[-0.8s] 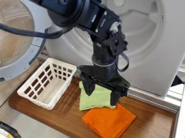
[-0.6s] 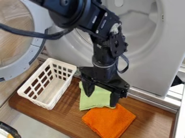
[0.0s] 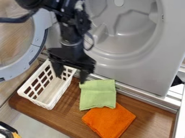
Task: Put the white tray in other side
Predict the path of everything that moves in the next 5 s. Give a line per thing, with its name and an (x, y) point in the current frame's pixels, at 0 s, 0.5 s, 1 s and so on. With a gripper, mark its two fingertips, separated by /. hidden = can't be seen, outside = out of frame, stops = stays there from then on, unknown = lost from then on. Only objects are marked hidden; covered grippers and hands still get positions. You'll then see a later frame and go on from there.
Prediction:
white plastic basket tray: (48, 84) (48, 84) (47, 87) (46, 89) (45, 92) (65, 95) (113, 101) (167, 111) (181, 114) (184, 114) (184, 116)
black robot gripper: (59, 77)/(82, 84) (55, 86)/(74, 91) (55, 90)/(70, 94) (55, 93)/(65, 97) (55, 97)/(61, 101) (77, 100)/(84, 104) (127, 109)/(136, 113) outside outside outside outside

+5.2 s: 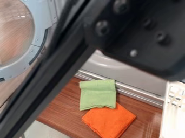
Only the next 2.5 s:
white plastic basket tray: (184, 117) (177, 115) (133, 113) (95, 105) (111, 110) (120, 112)
black robot gripper: outside outside (148, 120)/(159, 124) (108, 107)/(116, 110) (126, 114)/(133, 117) (135, 117)/(144, 120)

